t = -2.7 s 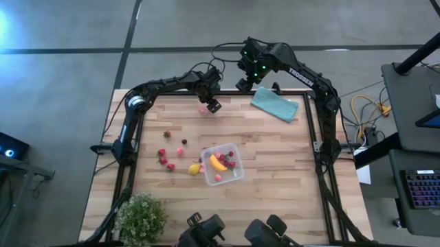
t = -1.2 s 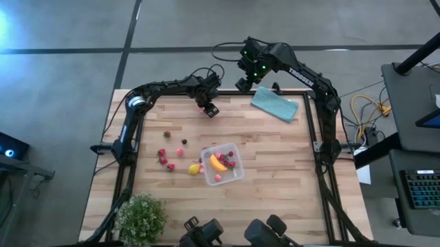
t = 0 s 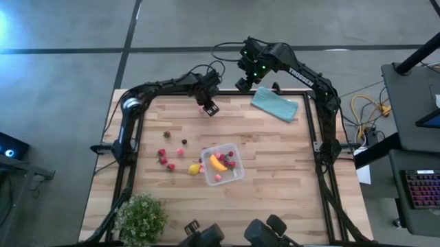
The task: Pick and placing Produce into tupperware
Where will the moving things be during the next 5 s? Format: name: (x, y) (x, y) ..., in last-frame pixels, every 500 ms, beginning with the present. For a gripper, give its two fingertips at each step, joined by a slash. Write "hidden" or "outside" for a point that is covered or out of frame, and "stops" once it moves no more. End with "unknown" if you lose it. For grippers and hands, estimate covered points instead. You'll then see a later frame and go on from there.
robot's left gripper: (209, 105)/(210, 108) (213, 118)/(215, 121) (214, 141)/(216, 144) (213, 153)/(215, 157) (212, 151)/(216, 160) (202, 121)/(209, 129) (197, 108)/(205, 114) (198, 103)/(206, 109) (198, 102)/(205, 107) (198, 104)/(205, 110) (198, 106)/(205, 112)
robot's right gripper: (241, 89)/(247, 83) (245, 93)/(249, 86) (252, 89)/(257, 82) (259, 102)/(266, 97) (261, 105)/(268, 100) (261, 103)/(268, 97) (266, 91)/(273, 86) (264, 84)/(271, 80) (262, 85)/(270, 82) stops

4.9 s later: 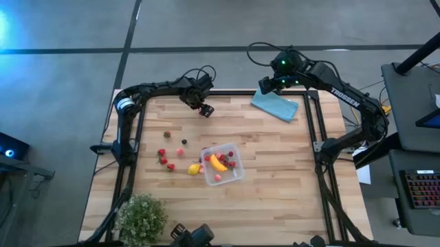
robot's left gripper: (198, 106)/(205, 112) (200, 106)/(205, 110) (201, 106)/(205, 110) (200, 108)/(204, 112) (202, 107)/(207, 110) (203, 107)/(206, 110) (203, 108)/(205, 111) (213, 129)/(215, 133) (218, 160)/(220, 164) (213, 160)/(220, 168) (196, 154)/(199, 163)
robot's right gripper: (260, 85)/(268, 81) (260, 85)/(268, 81) (260, 85)/(268, 81) (260, 85)/(268, 81) (260, 85)/(268, 81) (260, 85)/(268, 81) (260, 85)/(268, 81) (262, 88)/(270, 84) (266, 95)/(273, 90) stops

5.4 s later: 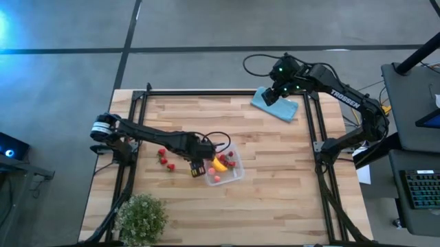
robot's left gripper: (198, 154)/(200, 161) (207, 149)/(208, 155) (200, 142)/(202, 148) (199, 136)/(202, 145) (200, 136)/(201, 146) (202, 135)/(203, 145) (200, 139)/(200, 149) (205, 142)/(203, 152) (207, 145)/(205, 155) stops
robot's right gripper: (265, 97)/(272, 92) (265, 96)/(272, 92) (265, 96)/(272, 92) (267, 99)/(274, 94) (272, 102)/(278, 95) (284, 111)/(286, 102) (284, 134)/(279, 124) (290, 141)/(283, 132) (290, 145)/(283, 137) stops

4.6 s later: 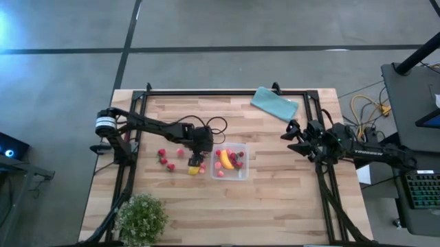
red strawberry: hidden hidden (205, 141) (214, 151) (230, 156) stops
robot's left gripper: (209, 148)/(207, 156) (209, 148)/(208, 153) (203, 141)/(202, 147) (217, 149)/(217, 155) (229, 151)/(229, 162) (211, 146)/(212, 157) (192, 145)/(194, 156) (181, 144)/(186, 153) (178, 138)/(185, 144) (182, 137)/(188, 145) (185, 138)/(189, 143)

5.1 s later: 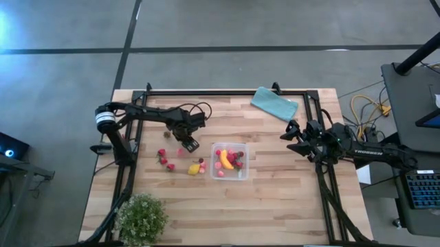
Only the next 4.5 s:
robot's left gripper: (186, 138)/(189, 142) (184, 139)/(186, 142) (212, 140)/(213, 144) (223, 158)/(226, 165) (203, 147)/(203, 158) (202, 149)/(201, 157) (203, 154)/(201, 162) (206, 155)/(204, 163) stops

